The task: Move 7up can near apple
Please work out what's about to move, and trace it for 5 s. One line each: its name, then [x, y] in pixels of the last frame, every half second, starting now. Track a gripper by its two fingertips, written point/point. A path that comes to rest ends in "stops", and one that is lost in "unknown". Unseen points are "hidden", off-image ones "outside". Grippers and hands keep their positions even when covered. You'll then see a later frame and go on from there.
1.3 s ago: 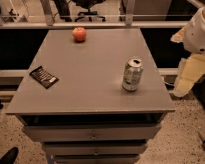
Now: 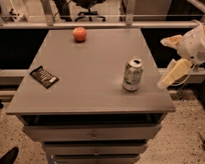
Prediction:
7up can: [133, 74] [133, 74] [133, 74] [131, 73] [128, 70] [137, 57] [140, 53] [127, 44] [111, 34] [99, 31] [92, 32]
robot gripper: [160, 86]/[161, 42] [145, 82]/[146, 45] [136, 82]/[137, 50] [129, 81]/[133, 58] [124, 77]/[130, 61] [132, 63]/[138, 48] [134, 59]/[141, 44] [122, 50]/[129, 37] [106, 38]/[112, 27] [94, 35]/[101, 25] [87, 36]/[94, 26]

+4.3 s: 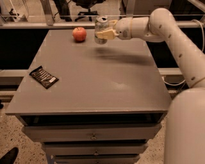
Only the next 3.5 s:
7up can: [102, 30] [95, 32] [91, 32] [90, 31] [89, 32] stops
robot gripper: [96, 34]/[103, 24] [89, 35]/[96, 26] [86, 35]/[93, 26] [85, 34]/[91, 25] [83, 34]/[90, 26] [84, 37]/[91, 25] [89, 38]/[94, 24] [103, 32]/[116, 13]

